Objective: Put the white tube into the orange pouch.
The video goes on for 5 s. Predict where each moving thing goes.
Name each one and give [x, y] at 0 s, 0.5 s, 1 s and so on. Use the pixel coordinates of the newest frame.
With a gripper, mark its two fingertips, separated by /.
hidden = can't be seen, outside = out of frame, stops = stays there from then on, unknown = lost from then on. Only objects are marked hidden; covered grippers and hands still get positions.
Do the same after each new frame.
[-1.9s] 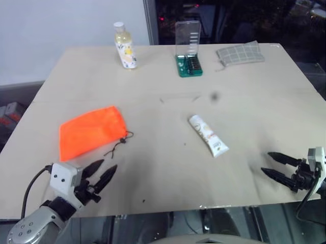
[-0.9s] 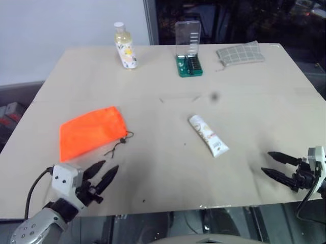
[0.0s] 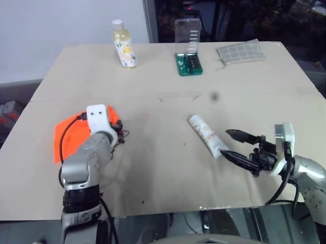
orange drawstring pouch: [86, 133] [83, 133] [117, 122] [128, 125] stops
white tube: [208, 136] [208, 136] [208, 136] [208, 136] [208, 136] [208, 136] [208, 136] [207, 135] [205, 134] [203, 133] [183, 136]
left gripper: [107, 121]/[120, 120] [107, 123]/[111, 123] [135, 126]/[139, 127] [139, 130]/[147, 141] [138, 131]/[147, 143] [139, 133]/[145, 140] [140, 135]/[143, 138] [144, 134]/[146, 136] [147, 131]/[149, 133] [149, 128]/[151, 130] [153, 124]/[155, 126]
right gripper: [226, 131]/[220, 150] [224, 133]/[218, 153] [223, 133]/[217, 151] [225, 135]/[218, 153] [224, 135]/[216, 151] [222, 133]/[212, 148] [220, 132]/[208, 145] [213, 133]/[202, 144] [212, 135]/[203, 143] [211, 137]/[205, 143] [194, 137]/[188, 146]

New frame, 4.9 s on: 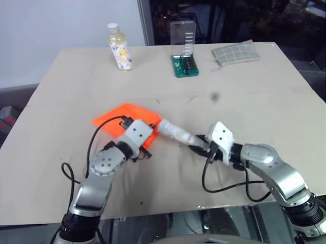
orange drawstring pouch: [129, 125] [133, 126] [135, 126] stops
white tube: [183, 136] [182, 139] [180, 139] [176, 136] [174, 132] [175, 135] [176, 138] [177, 140] [178, 144] [177, 143] [169, 140]
left gripper: [153, 124]/[155, 126] [155, 125]/[157, 127] [156, 125]/[159, 127] [155, 124]/[158, 126] [153, 123]/[156, 125] [154, 125]/[156, 127] [154, 127]/[157, 129] [150, 125]/[153, 127] [140, 126]/[143, 128] [137, 126]/[140, 127] [142, 123]/[145, 124]
right gripper: [194, 136]/[188, 145] [193, 140]/[188, 148] [191, 141]/[186, 148] [188, 138]/[183, 145] [185, 134]/[181, 141] [186, 137]/[182, 144] [187, 140]/[183, 147] [187, 142]/[184, 151] [186, 144]/[182, 155] [187, 144]/[183, 153] [182, 142]/[178, 149]

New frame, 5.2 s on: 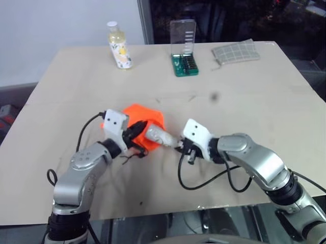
orange drawstring pouch: [135, 127] [137, 127] [140, 130] [142, 131] [147, 129] [152, 127] [156, 125] [158, 124] [158, 122] stops
white tube: [165, 138] [159, 133] hidden hidden hidden hidden [164, 125] [165, 124] [165, 123] [160, 121] [161, 121]
left gripper: [144, 120]/[147, 122] [151, 128]/[154, 130] [165, 138]/[168, 140] [168, 133]/[171, 135] [174, 136]/[176, 138] [168, 128]/[171, 130] [162, 116]/[166, 117] [165, 112]/[168, 113] [164, 106]/[168, 107] [164, 102]/[168, 103] [164, 103]/[168, 104]
right gripper: [178, 141]/[174, 148] [173, 136]/[170, 141] [165, 131]/[163, 135] [166, 133]/[164, 137] [167, 127]/[165, 132] [174, 126]/[168, 136] [182, 130]/[169, 148] [180, 136]/[166, 149] [181, 140]/[166, 149] [166, 135]/[155, 144] [165, 137]/[162, 141]

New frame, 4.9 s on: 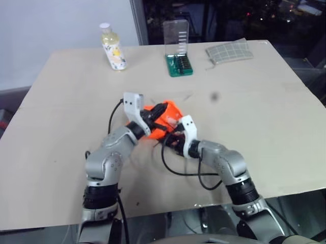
orange drawstring pouch: [156, 121] [157, 121] [159, 117] [158, 110] [205, 89] [216, 114] [213, 121] stops
left gripper: [165, 103]/[168, 104] [163, 104]/[167, 105] [167, 109]/[171, 110] [155, 89]/[166, 92] [158, 35]/[170, 40] [182, 22]/[196, 26] [194, 54]/[205, 61] [211, 85]/[215, 99] [225, 109]/[224, 130] [224, 115]/[221, 135] [222, 123]/[221, 130]
right gripper: [162, 137]/[158, 140] [176, 140]/[174, 143] [184, 100]/[183, 103] [196, 68]/[195, 71] outside [205, 76]/[203, 79] [215, 93]/[214, 96] [221, 113]/[220, 117] [223, 131]/[223, 135] [220, 132]/[220, 136] [223, 130]/[223, 133]

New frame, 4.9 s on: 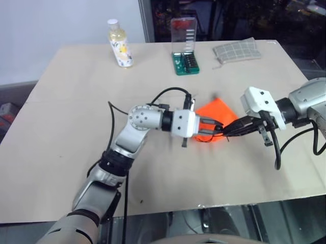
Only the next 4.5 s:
orange drawstring pouch: [214, 121] [214, 121] [214, 120] [214, 119] [213, 119] [213, 119] [212, 118] [207, 114] [201, 110] [197, 108]
left gripper: [223, 125]/[222, 132] [217, 119]/[216, 126] [209, 112]/[209, 118] [203, 109]/[204, 115] [201, 112]/[202, 118] [201, 113]/[202, 119] [198, 108]/[199, 114] [190, 105]/[194, 115] [179, 106]/[189, 122] [162, 111]/[176, 130]
right gripper: [223, 131]/[223, 135] [226, 125]/[226, 129] outside outside [214, 99]/[208, 112] [204, 100]/[201, 108] [199, 88]/[198, 91] [207, 84]/[203, 89] [221, 89]/[215, 99] [238, 110]/[230, 125]

